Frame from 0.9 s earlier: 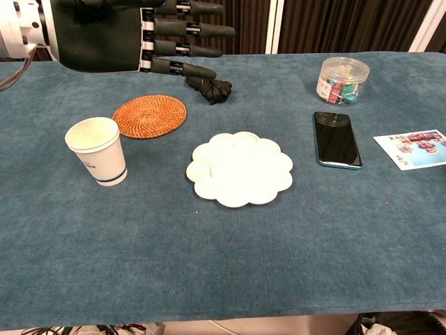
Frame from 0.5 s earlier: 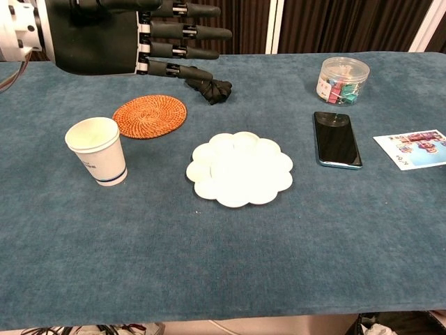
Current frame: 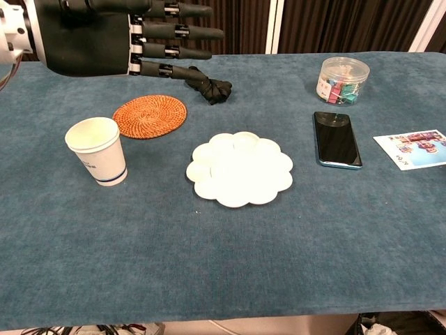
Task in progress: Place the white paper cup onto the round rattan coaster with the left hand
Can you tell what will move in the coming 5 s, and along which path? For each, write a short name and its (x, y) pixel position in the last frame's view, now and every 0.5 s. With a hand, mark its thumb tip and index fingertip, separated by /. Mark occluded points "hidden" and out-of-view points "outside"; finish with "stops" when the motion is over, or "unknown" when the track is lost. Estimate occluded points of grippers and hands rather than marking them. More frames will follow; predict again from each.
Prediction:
white paper cup: (99, 150) (99, 150) (99, 150) (99, 150) (99, 150) (99, 150) (99, 150) (99, 149) (91, 127) (109, 77) (119, 77)
left robot hand: (148, 6)/(212, 11) (147, 22)/(210, 6) (49, 73)/(86, 11) (10, 116)/(19, 52) (42, 161)/(56, 100) (71, 170)/(85, 112) (90, 170)/(102, 113) (96, 165)/(102, 118) (88, 140)/(85, 96) (109, 86)/(103, 47) (121, 84)/(113, 50)

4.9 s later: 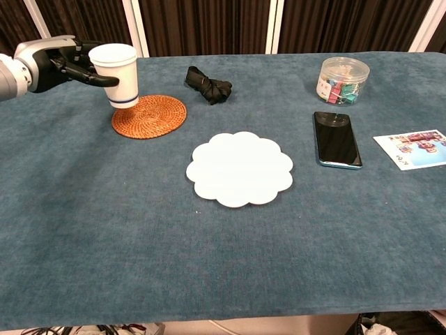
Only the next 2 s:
white paper cup: (116, 74) (130, 89) (139, 96) stops
left robot hand: (118, 82)/(110, 47) (132, 95)/(123, 64) (146, 110)/(135, 70) (124, 109)/(130, 64) (61, 114)/(82, 54)

